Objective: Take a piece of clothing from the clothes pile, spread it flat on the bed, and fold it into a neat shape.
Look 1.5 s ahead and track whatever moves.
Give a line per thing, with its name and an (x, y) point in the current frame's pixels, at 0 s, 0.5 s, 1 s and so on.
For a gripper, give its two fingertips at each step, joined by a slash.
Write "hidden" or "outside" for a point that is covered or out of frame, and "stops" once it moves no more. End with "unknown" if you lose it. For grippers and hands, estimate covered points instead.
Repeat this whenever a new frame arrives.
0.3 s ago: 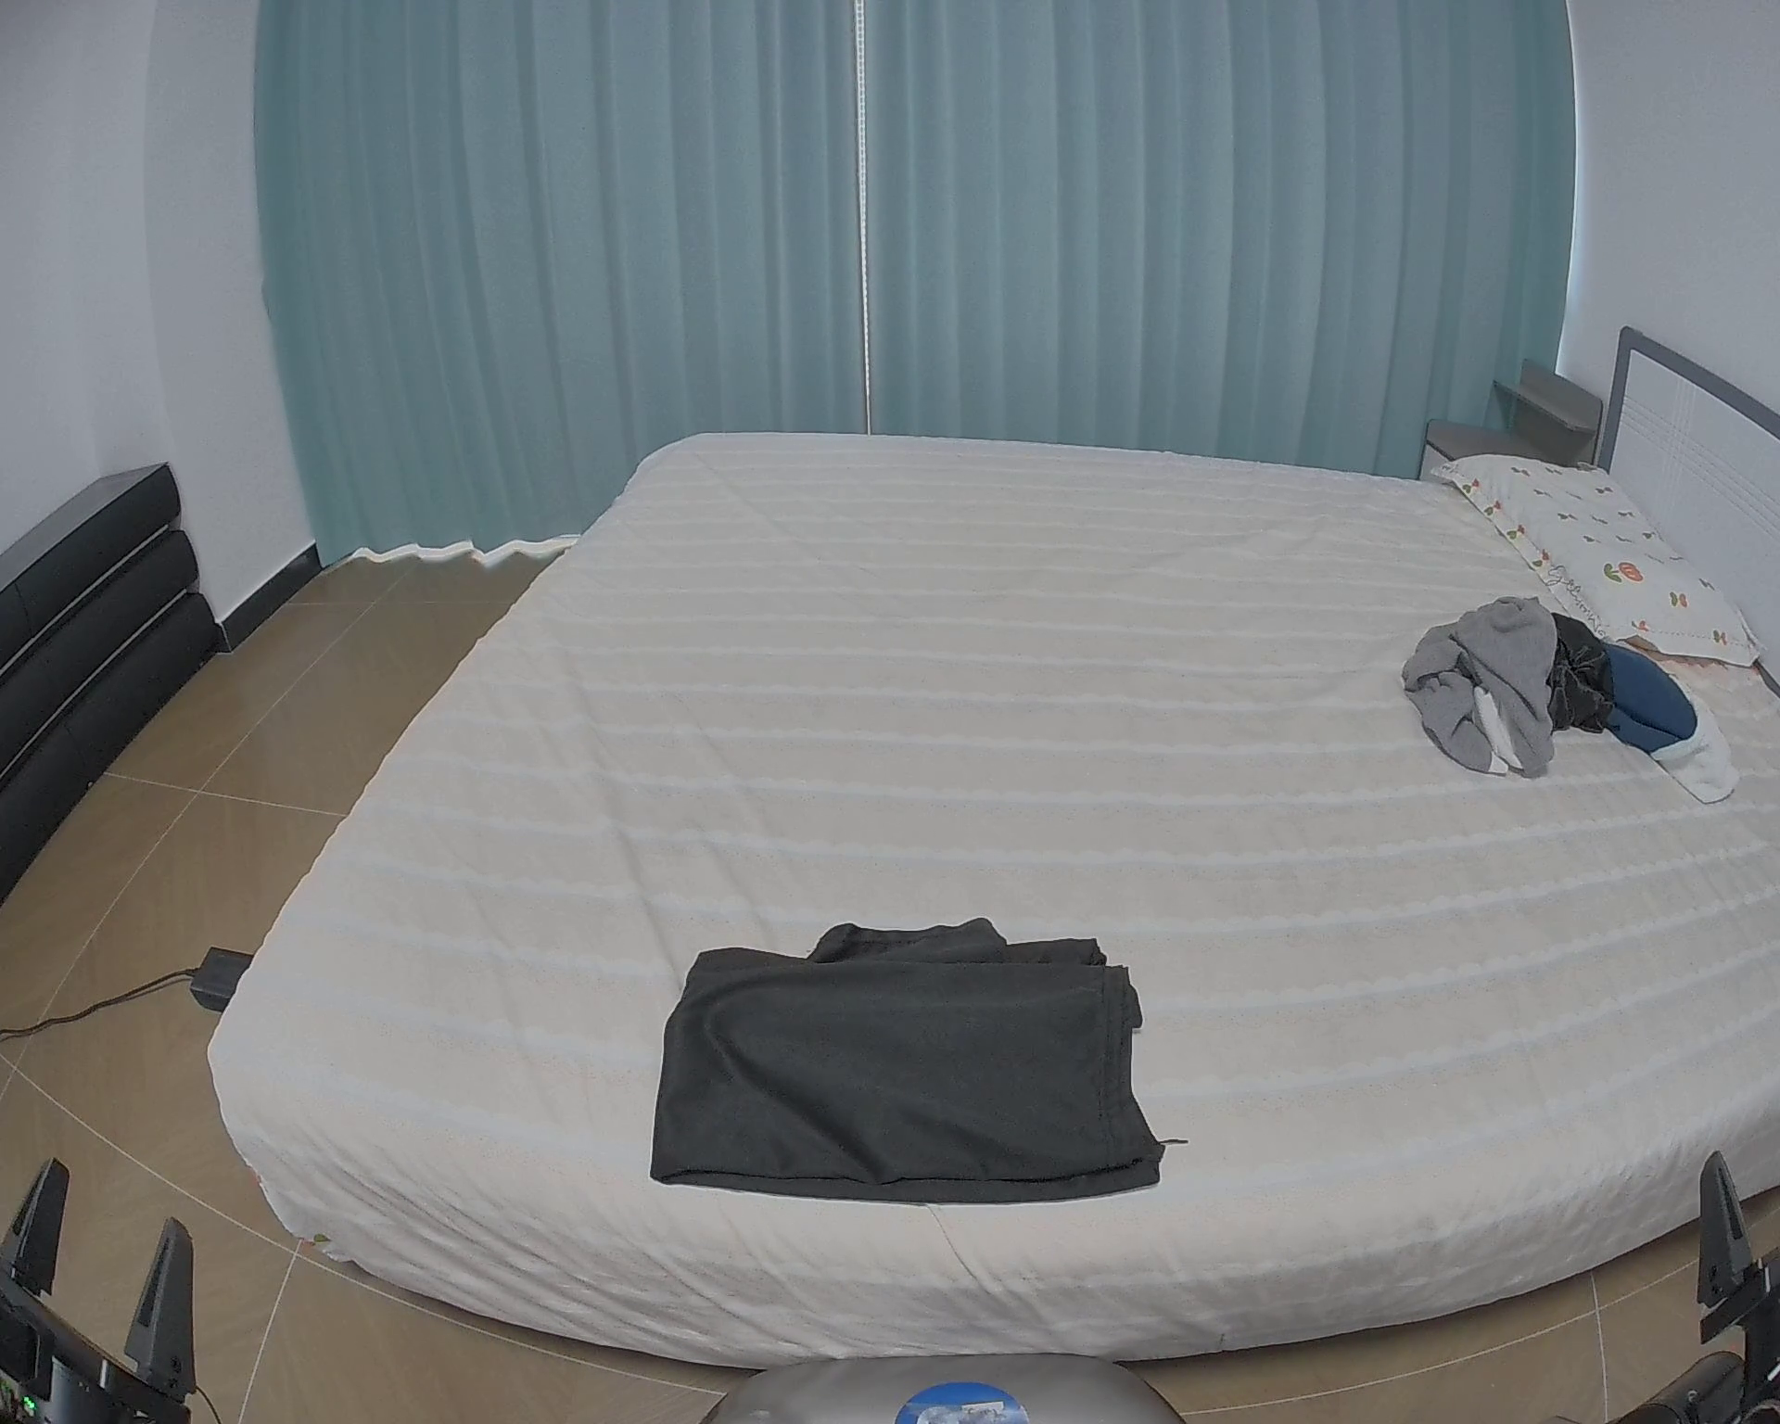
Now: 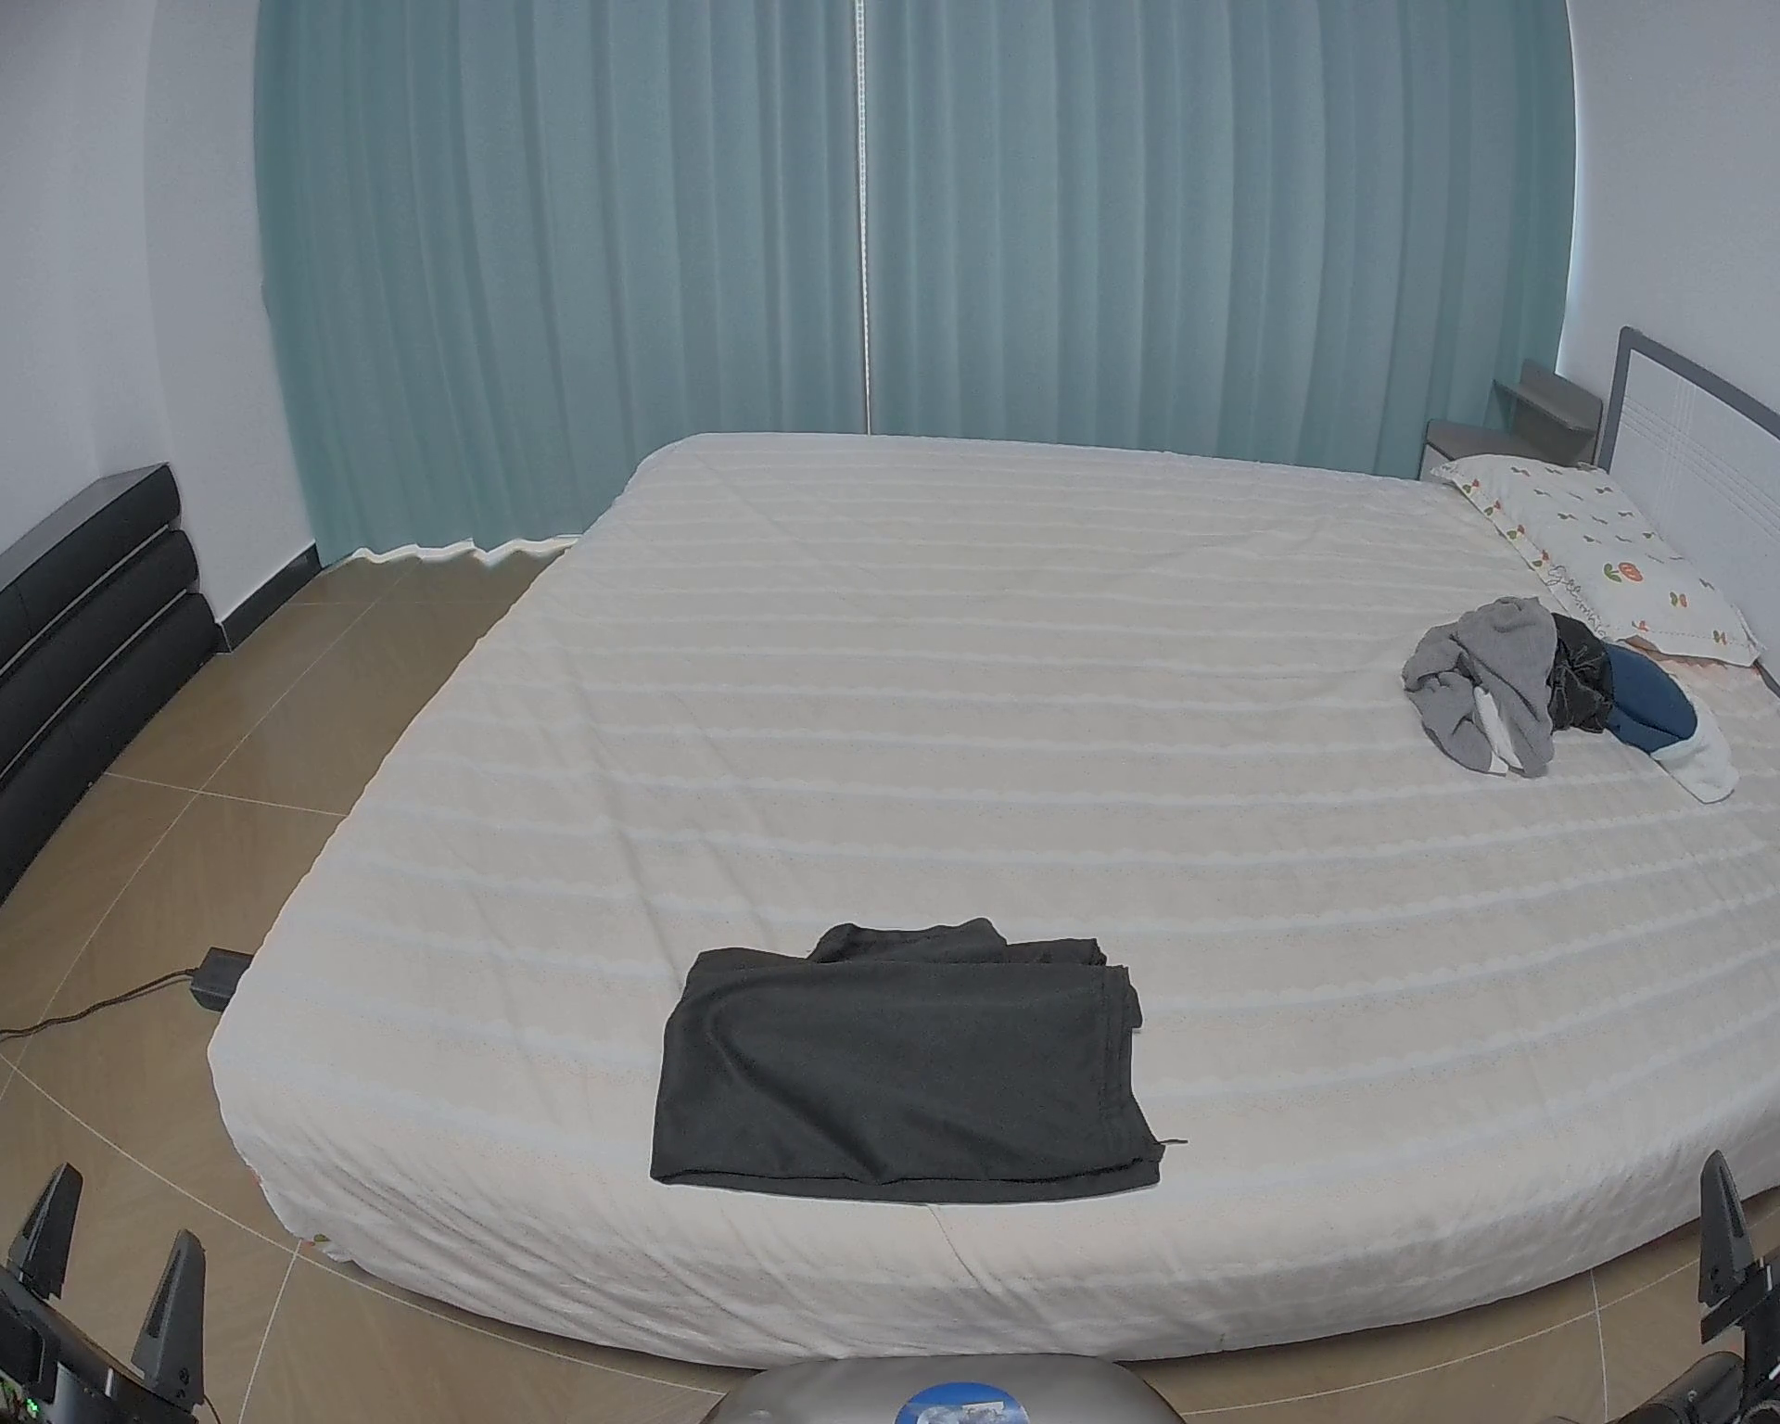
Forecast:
robot's right gripper: (1725, 1143)/outside (1710, 1156)/outside (1699, 1168)/outside (1664, 1204)/(1759, 1144)

